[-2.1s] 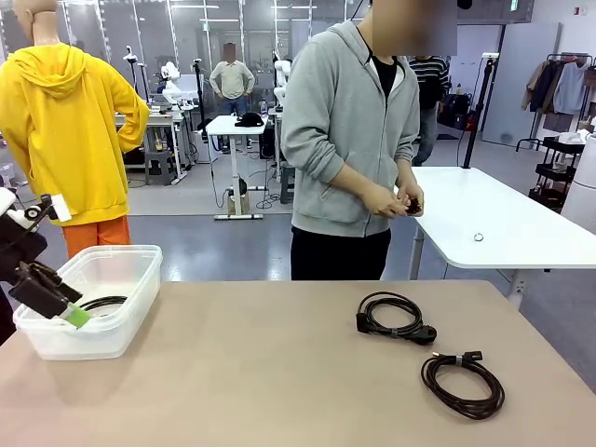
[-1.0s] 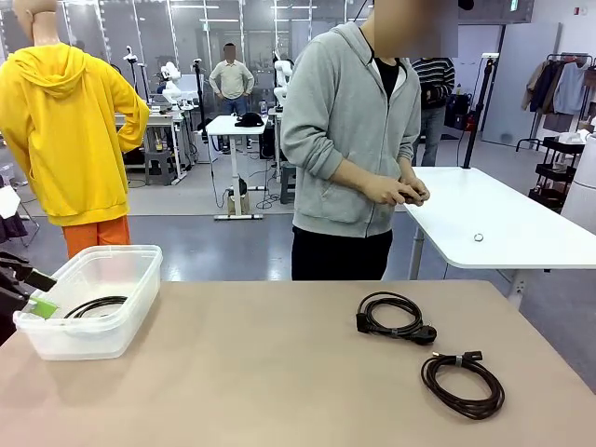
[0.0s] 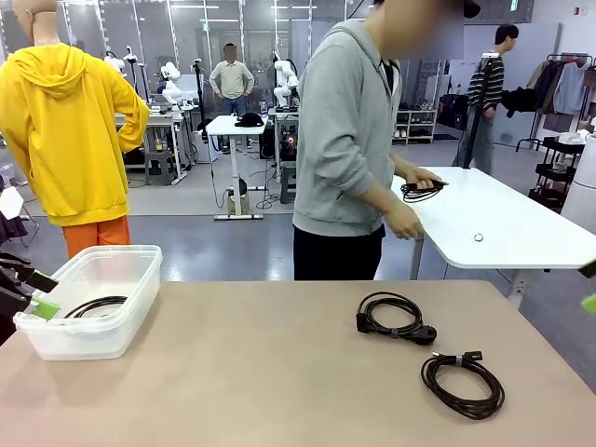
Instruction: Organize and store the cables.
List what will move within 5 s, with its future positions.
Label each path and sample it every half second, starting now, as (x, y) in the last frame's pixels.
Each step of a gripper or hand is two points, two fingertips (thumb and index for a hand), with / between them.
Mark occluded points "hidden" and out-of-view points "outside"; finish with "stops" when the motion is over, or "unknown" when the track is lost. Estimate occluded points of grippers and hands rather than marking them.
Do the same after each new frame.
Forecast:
coiled black power cord: (395, 318) (395, 318) (395, 318) (395, 318) (395, 318) (395, 318) (395, 318) (395, 318) (392, 308) (389, 289) (389, 285)
coiled black extension cable: (423, 191) hidden hidden hidden (348, 193) (306, 184) (278, 185) (261, 185) (271, 185) (290, 184) (304, 182)
hand on the left: (421, 230)/(416, 237) (395, 239)/(391, 246) (370, 248)/(366, 254) (341, 254)/(335, 259) (333, 194)/(334, 202) (307, 157)/(310, 166) (276, 163)/(280, 170) (254, 168)/(259, 176) (261, 169)/(266, 177) (280, 167)/(285, 174) (300, 161)/(302, 168)
hand on the right: (425, 184)/(441, 183) outside outside outside (361, 180)/(357, 188) (310, 163)/(313, 173) (279, 165)/(281, 174) (257, 165)/(257, 174) (265, 165)/(265, 173) (286, 163)/(286, 170) (306, 160)/(304, 168)
robot's left gripper: (52, 314)/(53, 288) (50, 314)/(52, 288) outside/(0, 295) outside stops
robot's right gripper: (579, 275)/(584, 307) (497, 268)/(507, 300) (434, 284)/(441, 312) (398, 310)/(403, 338) (398, 317)/(402, 344) (395, 313)/(398, 340) (394, 320)/(395, 342) (395, 333)/(395, 336) (393, 325)/(393, 331) (390, 291)/(390, 297) (391, 292)/(392, 297)

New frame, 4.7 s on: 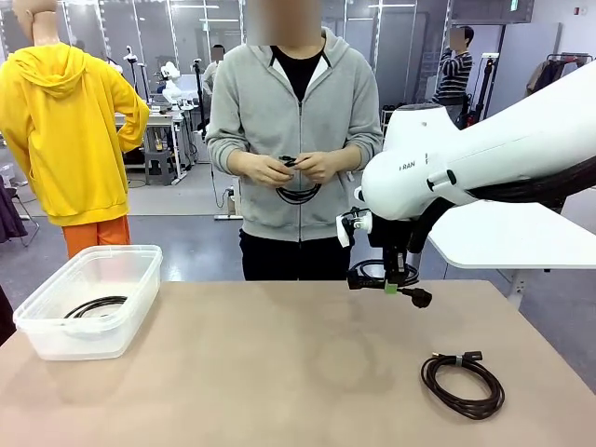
coiled black power cord: (388, 279) (383, 287) (350, 289) (290, 314) (275, 334) (271, 344) stops
coiled black extension cable: (298, 183) (307, 182) (313, 185) hidden (315, 183) (312, 186) (312, 189) hidden (312, 191) stops
hand on the left: (288, 167)/(293, 173) (306, 161)/(307, 168) (315, 168)/(319, 174) outside (311, 164)/(317, 172) (312, 168)/(313, 176) (309, 173)/(311, 182) (305, 173)/(309, 183) (312, 178)/(318, 187) stops
hand on the right: (295, 161)/(293, 168) (312, 162)/(309, 169) (320, 169)/(319, 178) outside (318, 164)/(316, 172) (316, 169)/(315, 175) (315, 176)/(313, 183) outside (316, 179)/(317, 186) stops
robot's right gripper: (389, 287)/(390, 292) (391, 293)/(392, 298) (348, 297)/(349, 303) (291, 318)/(292, 325) (273, 350)/(274, 357) (271, 351)/(272, 375) (272, 335)/(270, 365) (307, 290)/(300, 319) (430, 287)/(423, 315) (536, 307)/(543, 335) outside

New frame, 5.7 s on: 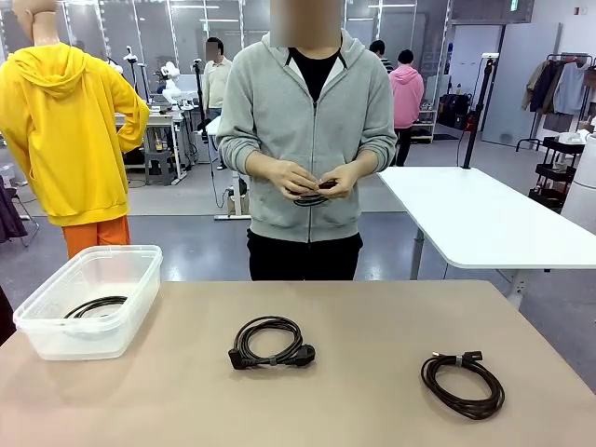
coiled black extension cable: (313, 193) (312, 193) (310, 191) (310, 190) (311, 189) (312, 188) (312, 187) (313, 185) (315, 183) (319, 181) (342, 193)
hand on the left: (314, 180)/(318, 187) (312, 181)/(316, 187) (312, 179)/(316, 186) (313, 177)/(315, 184) (314, 176)/(315, 182) (315, 174)/(315, 181) (315, 173)/(315, 181) (315, 173)/(315, 180) (315, 173)/(316, 180) (312, 181)/(316, 188) (332, 187)/(331, 196)
hand on the right: (319, 182)/(319, 191) (317, 182)/(316, 190) (316, 179)/(315, 187) (316, 177)/(315, 185) (316, 175)/(316, 183) (317, 174)/(316, 182) (317, 173)/(316, 181) (318, 173)/(317, 180) (319, 174)/(317, 181) (320, 177)/(317, 187) (343, 188)/(345, 197)
robot's left gripper: outside outside/(5, 300) (150, 335)/(162, 300) (220, 354)/(224, 319) (227, 354)/(230, 320) (231, 354)/(234, 320) (268, 357)/(264, 328) (273, 356)/(271, 328) (272, 368)/(271, 338) (274, 364)/(273, 356) (276, 362)/(276, 361)

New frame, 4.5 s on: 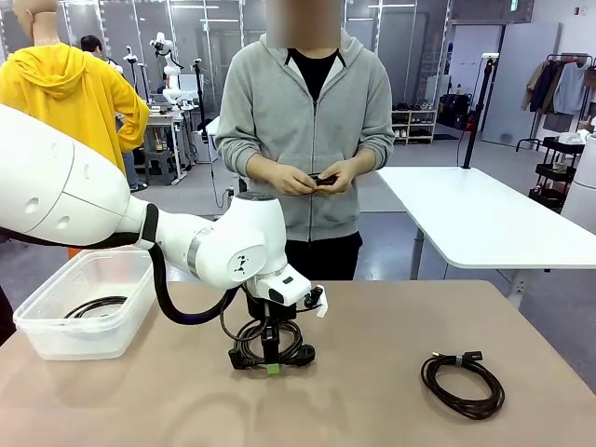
coiled black power cord: (271, 344) (272, 344) (273, 344) (271, 311) (270, 286) (264, 281) (170, 233) (104, 224) (93, 252) (94, 277) (94, 292)
coiled black extension cable: (319, 181) (342, 193) (364, 206) (367, 218) (368, 235) (317, 294) (301, 347) stops
small gray cable tie: hidden hidden (365, 212) (366, 222) (358, 237) hidden (272, 345) stops
hand on the left: (312, 181)/(316, 188) (332, 187)/(331, 196) (353, 194)/(346, 205) (361, 200)/(352, 214) (359, 220)/(347, 234) (310, 277)/(298, 287) (309, 320)/(321, 318) (328, 282)/(327, 288) (283, 281)/(278, 290) (292, 279)/(283, 287) (300, 270)/(293, 278)
hand on the right: (320, 177)/(317, 187) (343, 188)/(345, 197) (366, 198)/(373, 208) (374, 218)/(377, 230) (382, 240)/(383, 252) (384, 270)/(387, 278) (377, 257)/(378, 265) (369, 262)/(370, 270) (374, 265)/(376, 272) (393, 269)/(394, 277) (400, 271)/(402, 279)
robot's left gripper: (274, 364)/(273, 356) (276, 362)/(276, 361) (276, 364)/(276, 358) (272, 313)/(273, 307) (269, 302)/(271, 295) (264, 299)/(266, 292) (167, 250)/(171, 245) (80, 239)/(84, 232) (88, 268)/(91, 262) (88, 292)/(91, 287) (82, 300)/(95, 277)

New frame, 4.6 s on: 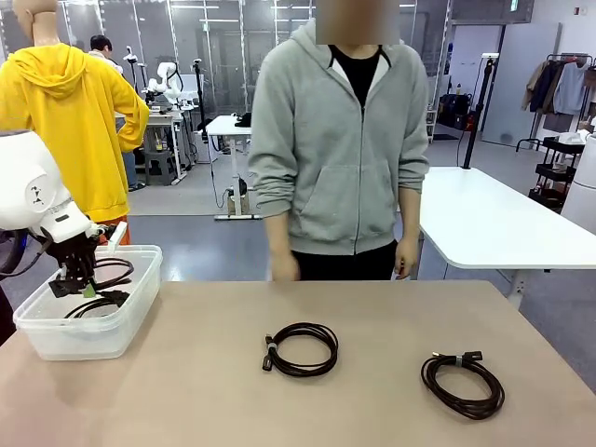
coiled black power cord: (94, 281) (94, 295) (94, 304) stops
hand on the left: (297, 277)/(288, 286) (301, 268)/(295, 276) (297, 262)/(293, 269) (268, 261)/(264, 269) (240, 264)/(236, 272) (241, 266)/(238, 275) (260, 266)/(256, 275) stops
hand on the right: (398, 270)/(399, 277) (401, 272)/(403, 279) (392, 273)/(394, 280) (359, 271)/(361, 278) (335, 267)/(338, 275) (334, 266)/(337, 274) (351, 266)/(354, 275) stops
robot's left gripper: (88, 297)/(92, 289) (81, 298)/(95, 273) (84, 294)/(98, 268) (84, 294)/(98, 268) (84, 294)/(98, 268) (84, 294)/(98, 268) (88, 282)/(97, 257) (104, 259)/(107, 234) (81, 285)/(84, 256) (82, 285)/(86, 256) (100, 280)/(104, 251)

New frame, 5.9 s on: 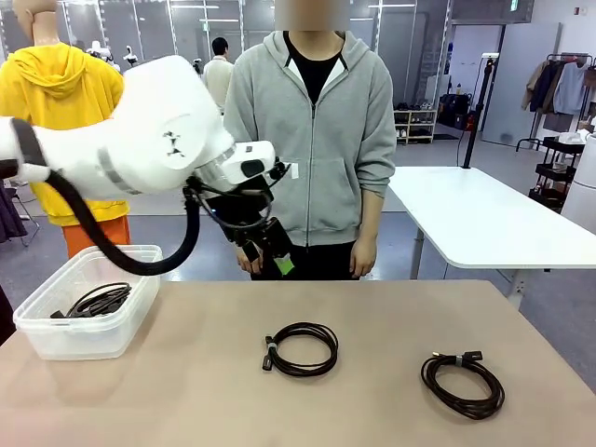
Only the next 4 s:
coiled black extension cable: (301, 349) (301, 349) (301, 349) (301, 349) (301, 349) (301, 349) (301, 349) (302, 346) (306, 337)
robot's left gripper: (285, 267)/(256, 256) (289, 275)/(253, 268) (290, 322)/(251, 319) (287, 342)/(248, 339) (287, 342)/(248, 339) (292, 340)/(254, 343) (272, 350)/(271, 350) (279, 346)/(268, 347) (278, 342)/(272, 342)

